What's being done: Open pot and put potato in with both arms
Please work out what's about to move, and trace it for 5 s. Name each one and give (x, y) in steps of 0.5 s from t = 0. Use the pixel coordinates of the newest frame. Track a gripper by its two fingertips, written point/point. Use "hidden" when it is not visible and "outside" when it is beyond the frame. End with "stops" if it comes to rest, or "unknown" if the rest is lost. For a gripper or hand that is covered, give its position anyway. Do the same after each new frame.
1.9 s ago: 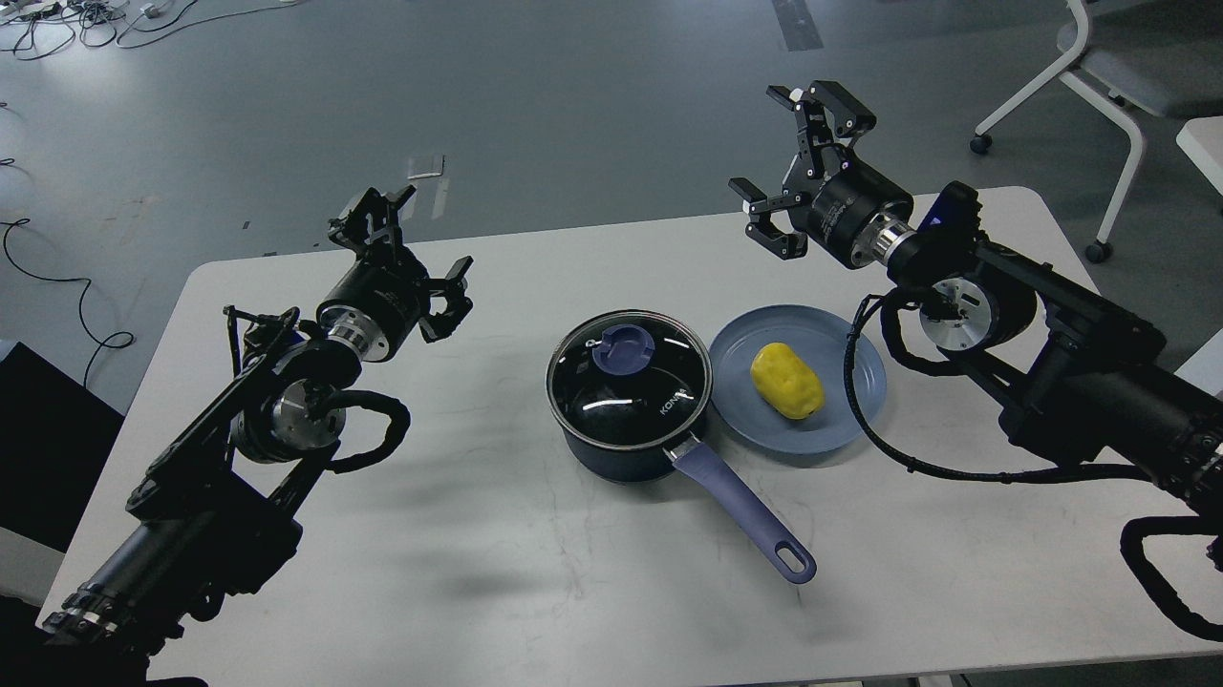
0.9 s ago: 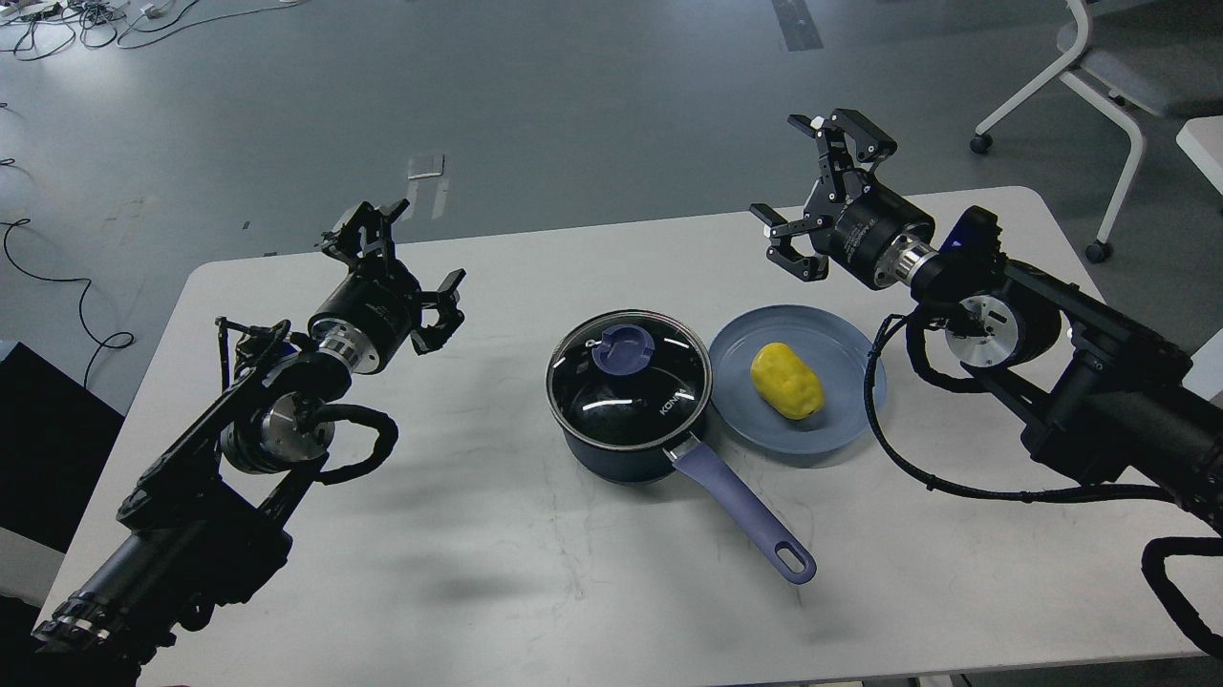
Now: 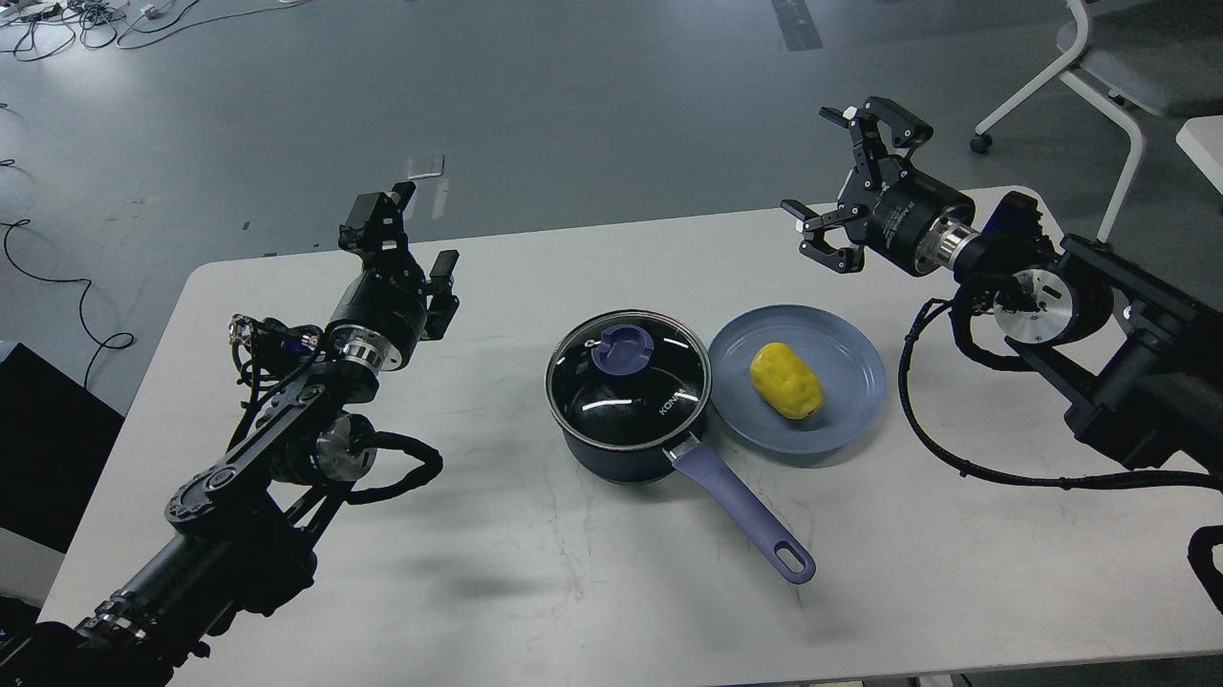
glass lid with blue knob: (629, 378) (629, 378) (629, 378) (629, 378) (629, 378) (629, 378) (629, 378) (629, 378) (631, 354) (635, 324) (560, 278)
robot's left gripper: (408, 181)/(453, 242) (410, 134)/(459, 202) (436, 92)/(404, 135) (605, 286)/(542, 228) (702, 338)/(648, 270) (691, 367)/(641, 300) (683, 386)/(634, 322) (675, 386)/(626, 325) (659, 359)/(641, 340) (667, 362)/(653, 345) (595, 253)/(580, 237)
robot's right gripper: (820, 110)/(782, 195) (840, 107)/(801, 191) (899, 120)/(854, 201) (912, 124)/(867, 204) (929, 133)/(885, 212) (931, 137)/(887, 216) (934, 140)/(890, 218) (936, 141)/(892, 219) (941, 150)/(899, 227) (941, 151)/(899, 228) (933, 145)/(891, 222)

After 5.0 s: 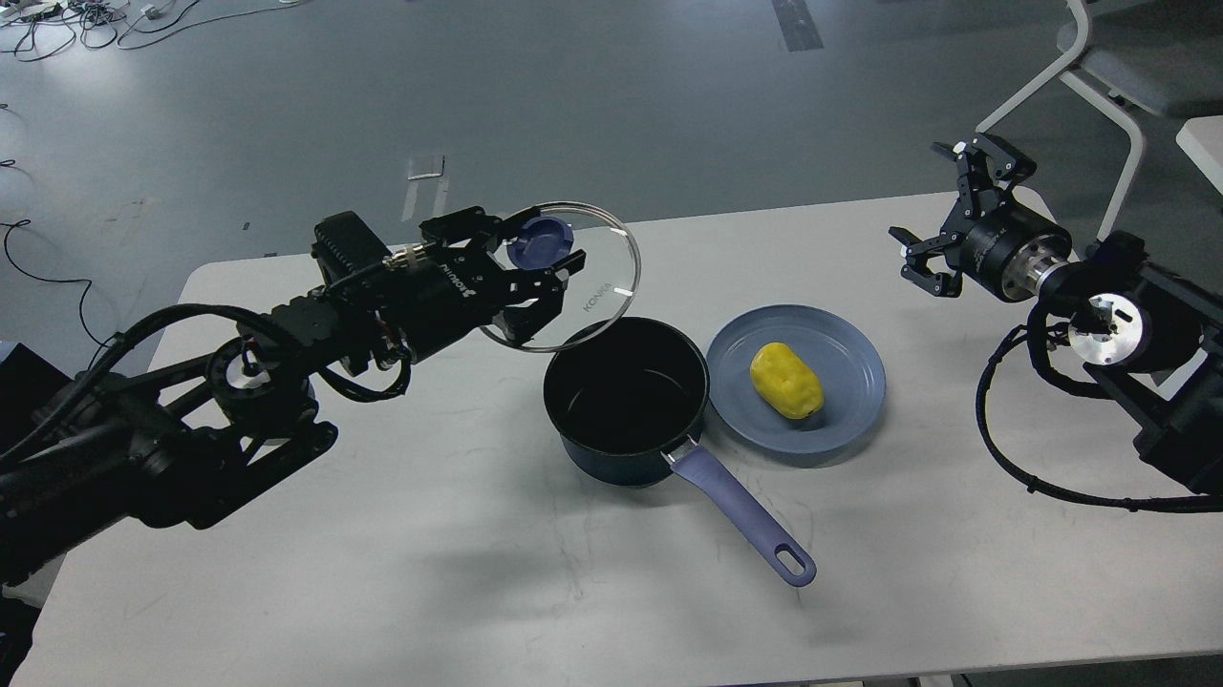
glass lid with blue knob: (556, 277) (446, 362) (468, 418) (477, 426) (471, 422) stops
yellow potato: (785, 382) (785, 382) (785, 382) (785, 382) (785, 382) (785, 382) (784, 391) (785, 411) (783, 418) (783, 421) (781, 411)
robot's left gripper: (590, 253)/(575, 238) (470, 336)/(456, 324) (490, 391)/(475, 381) (503, 417)/(482, 402) (514, 393)/(461, 370) (423, 106)/(395, 144) (372, 94)/(384, 170) (367, 120)/(377, 193) (374, 124)/(383, 196) (383, 134)/(390, 206) (373, 141)/(380, 211)
robot's right gripper: (933, 145)/(891, 222) (924, 153)/(886, 230) (921, 159)/(885, 237) (923, 161)/(887, 238) (925, 156)/(889, 234) (801, 188)/(831, 240) (743, 344)/(786, 328) (738, 405)/(779, 381) (751, 401)/(792, 372) (775, 423)/(813, 391) (773, 420)/(791, 404)

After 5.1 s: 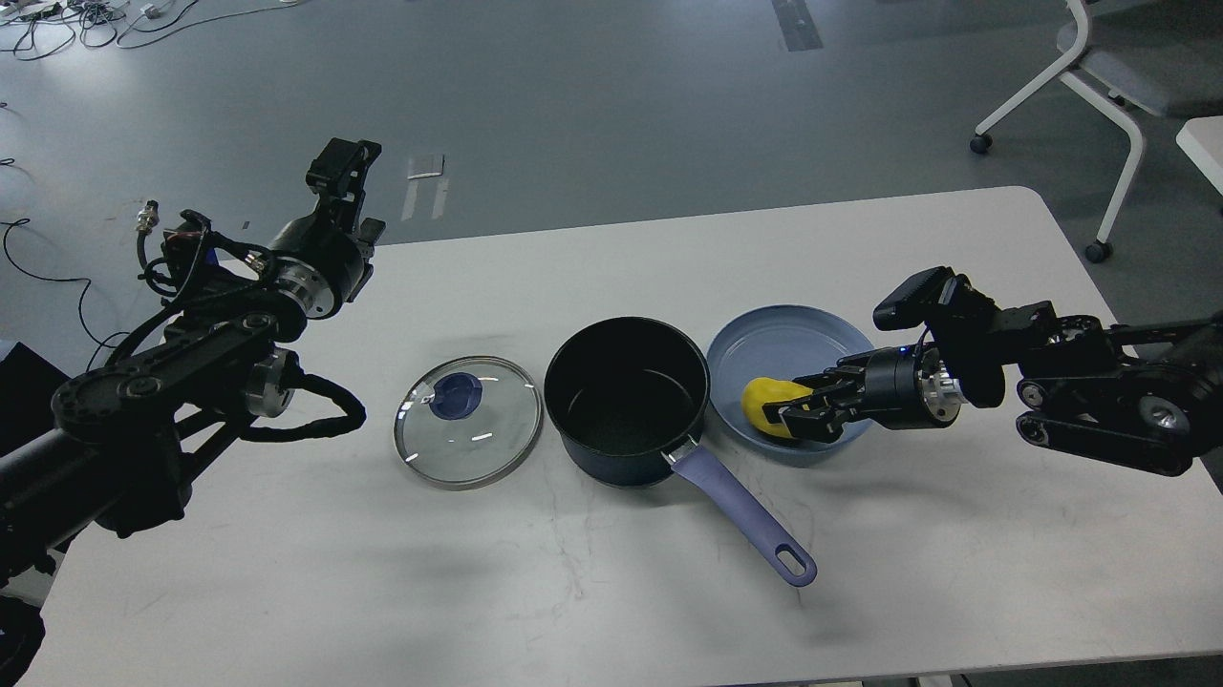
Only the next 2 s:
yellow potato: (780, 408) (713, 411) (646, 413) (627, 433) (631, 403)
robot's left gripper: (373, 141)/(380, 212) (379, 140)/(385, 211) (369, 138)/(377, 210) (360, 122)/(383, 198) (386, 162)/(437, 230)
robot's right gripper: (772, 418)/(788, 403) (666, 273)/(683, 257) (592, 386)/(636, 339) (582, 272)/(637, 255) (743, 56)/(718, 148)

